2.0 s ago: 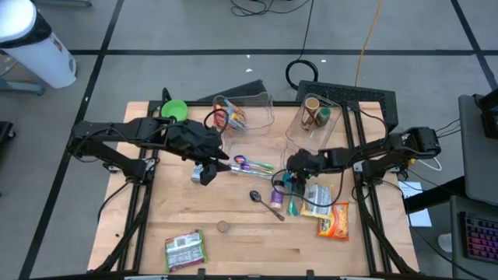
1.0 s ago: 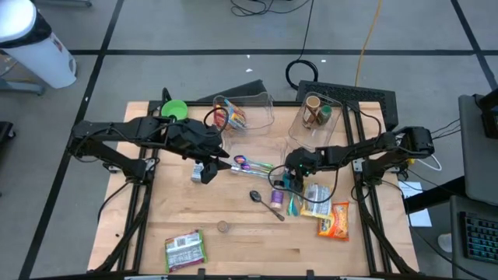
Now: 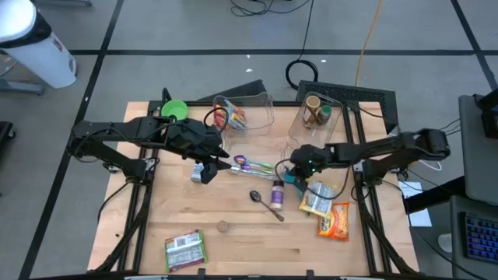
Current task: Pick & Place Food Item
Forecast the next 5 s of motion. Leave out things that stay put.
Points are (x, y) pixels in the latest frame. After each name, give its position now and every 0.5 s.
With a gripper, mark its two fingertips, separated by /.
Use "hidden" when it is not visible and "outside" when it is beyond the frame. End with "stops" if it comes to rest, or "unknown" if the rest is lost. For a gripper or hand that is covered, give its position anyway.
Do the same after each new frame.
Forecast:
teal plastic spoon: (293, 184) (290, 186) (275, 176) (271, 174) (269, 174) (268, 174) (266, 174) (263, 158) (259, 131) (257, 128) (256, 139)
robot's left gripper: (230, 157)/(232, 166) (230, 154)/(232, 164) (252, 156)/(255, 164) (264, 157)/(266, 165) (264, 153)/(266, 158) (265, 155)/(265, 155) (265, 156)/(265, 156) (260, 148)/(260, 148) (249, 118)/(249, 118) (240, 115)/(240, 115) (237, 132)/(238, 132)
robot's right gripper: (289, 173)/(289, 173) (287, 169)/(287, 169) (272, 158)/(272, 158) (268, 156)/(268, 156) (267, 155)/(267, 155) (267, 155)/(267, 155) (269, 150)/(271, 144) (280, 137)/(283, 130) (297, 133)/(299, 126) (307, 135)/(309, 128) (303, 146)/(303, 140)

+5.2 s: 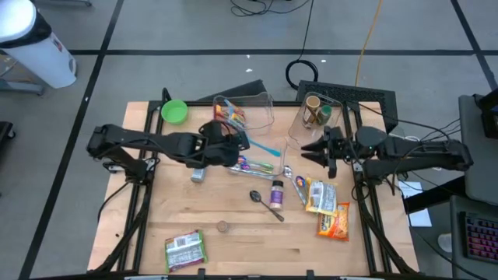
teal plastic spoon: (256, 144) (259, 157) (258, 161) (256, 162) (255, 162) (254, 163) (255, 162) (260, 161) stops
robot's left gripper: (239, 137)/(239, 137) (245, 149)/(245, 149) (245, 154)/(246, 154) (243, 153)/(243, 153) (240, 154)/(240, 154) (239, 155)/(240, 155) (239, 154)/(240, 153) (239, 155)/(245, 153) (257, 145)/(262, 144) (246, 166)/(249, 168) (227, 179)/(231, 183)
robot's right gripper: (301, 154)/(301, 149) (302, 165)/(302, 161) (303, 166)/(302, 163) (303, 166)/(302, 163) (303, 166)/(302, 163) (301, 168)/(301, 165) (301, 168)/(300, 165) (301, 168)/(300, 165) (301, 168)/(300, 165) (301, 168)/(300, 165) (308, 128)/(308, 126)

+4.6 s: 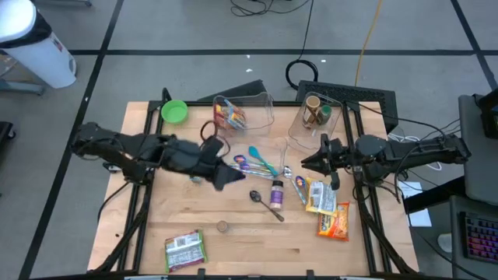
white-capped spice bottle: (199, 170) (199, 170) (199, 170) (199, 170) (199, 170) (199, 170) (199, 170) (199, 170) hidden hidden (243, 144)
robot's left gripper: (244, 173)/(247, 176) (214, 177)/(219, 181) (181, 160)/(188, 163) (178, 174)/(194, 180) (187, 170)/(205, 173) (187, 172)/(204, 177) (188, 177)/(203, 183) (191, 178)/(200, 181) (177, 179)/(186, 184) (205, 156)/(211, 161) (236, 158)/(238, 165)
robot's right gripper: (302, 165)/(301, 162) (302, 130)/(302, 128) (283, 125)/(284, 123) (281, 121)/(281, 119) (284, 116)/(284, 114) (285, 117)/(284, 116) (285, 118)/(284, 116) (285, 118)/(284, 116) (285, 116)/(285, 115) (286, 110)/(286, 108) (283, 123)/(283, 122)

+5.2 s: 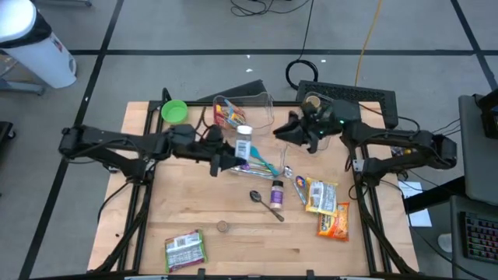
white-capped spice bottle: (243, 144) (245, 149) (246, 154) (246, 157) (249, 157) (249, 156) (249, 156) (249, 155) (250, 155) (249, 155) (249, 143)
robot's left gripper: (246, 156)/(246, 162) (248, 165)/(248, 170) (248, 166)/(247, 171) (242, 170)/(244, 175) (243, 166)/(245, 172) (241, 167)/(244, 172) (241, 167)/(244, 172) (241, 167)/(244, 172) (242, 164)/(246, 172) (236, 152)/(238, 159) (221, 126)/(223, 134)
robot's right gripper: (276, 134)/(274, 131) (272, 133)/(265, 128) (264, 140)/(256, 137) (262, 141)/(255, 138) (262, 149)/(254, 145) (261, 152)/(253, 148) (258, 150)/(252, 146) (258, 150)/(253, 147) (258, 150)/(253, 147) (259, 148)/(254, 146) (259, 138)/(254, 135)

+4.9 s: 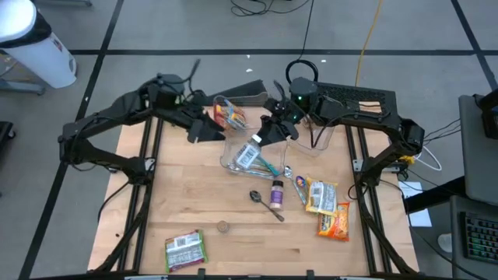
white-capped spice bottle: (248, 152) (253, 106) (272, 59) (302, 82) (324, 106) (324, 121) (319, 128) stops
robot's left gripper: (225, 131)/(226, 139) (212, 117)/(216, 126) (210, 113)/(216, 121) (209, 109)/(216, 116) (207, 98)/(216, 107) (209, 100)/(218, 110) (212, 104)/(221, 113) (215, 105)/(224, 114) stops
robot's right gripper: (259, 143)/(254, 141) (266, 101)/(260, 98) (278, 61)/(281, 55) (309, 75)/(314, 67) (328, 110)/(332, 102) (327, 126)/(331, 118) (321, 131)/(325, 123) (322, 129)/(327, 122) stops

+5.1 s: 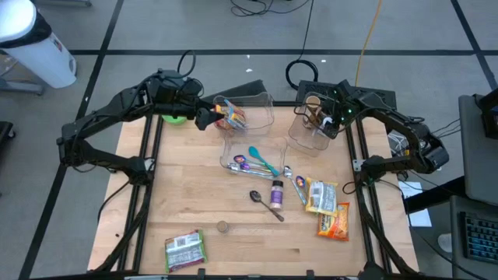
robot's left gripper: (216, 107)/(224, 116) (216, 107)/(224, 116) (216, 107)/(224, 115) (220, 97)/(228, 106) (221, 141)/(226, 157) (223, 181)/(228, 196) (233, 204)/(242, 219) (217, 215)/(232, 228) (216, 218)/(231, 230) (199, 225)/(213, 240) (189, 234)/(207, 244)
robot's right gripper: (325, 127)/(330, 120) (324, 127)/(331, 117) (320, 117)/(329, 110) (305, 103)/(309, 103) (279, 133)/(280, 126) (265, 169)/(263, 158) (283, 213)/(275, 198) (301, 240)/(293, 221) (301, 239)/(295, 220) (300, 237)/(295, 218) (299, 234)/(294, 215)

